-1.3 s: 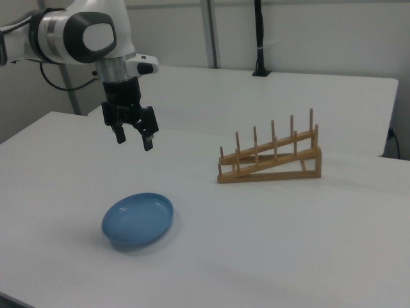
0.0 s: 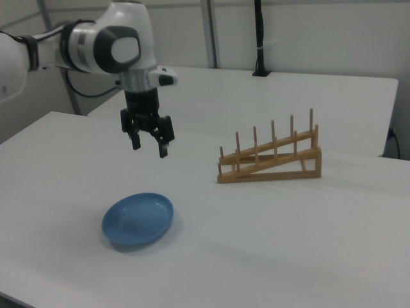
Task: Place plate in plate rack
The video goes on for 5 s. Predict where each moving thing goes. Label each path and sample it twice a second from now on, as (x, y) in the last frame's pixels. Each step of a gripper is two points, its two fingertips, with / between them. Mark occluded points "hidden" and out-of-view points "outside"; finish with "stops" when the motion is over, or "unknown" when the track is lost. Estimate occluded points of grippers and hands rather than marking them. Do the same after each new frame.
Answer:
blue plate: (138, 219) (138, 219) (137, 219) (135, 218) (139, 206) (153, 180) (202, 132) (251, 84) (289, 89) (307, 97) (307, 101)
gripper: (163, 155)/(138, 148) (197, 197)/(167, 191) (187, 218)/(162, 215) (173, 216)/(162, 216) (169, 214)/(165, 214) (182, 173)/(180, 173) (227, 110)/(226, 110) (264, 82)/(263, 82) (301, 88)/(300, 88) (314, 101)/(313, 101) (312, 101)/(310, 101)

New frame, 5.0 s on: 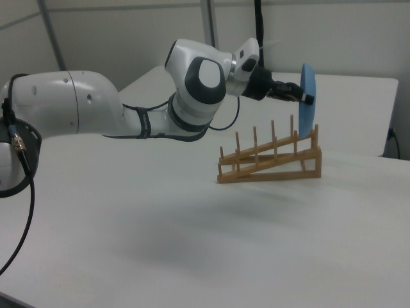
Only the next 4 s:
blue plate: (307, 101) (304, 107) (306, 114) (307, 115) stops
gripper: (311, 100)/(310, 101) (309, 106)/(308, 106) (310, 114)/(309, 114) (311, 116)/(306, 116) (310, 112)/(303, 110) (275, 87)/(262, 77) (215, 115)/(203, 101) (164, 138)/(138, 132) (153, 140)/(126, 134)

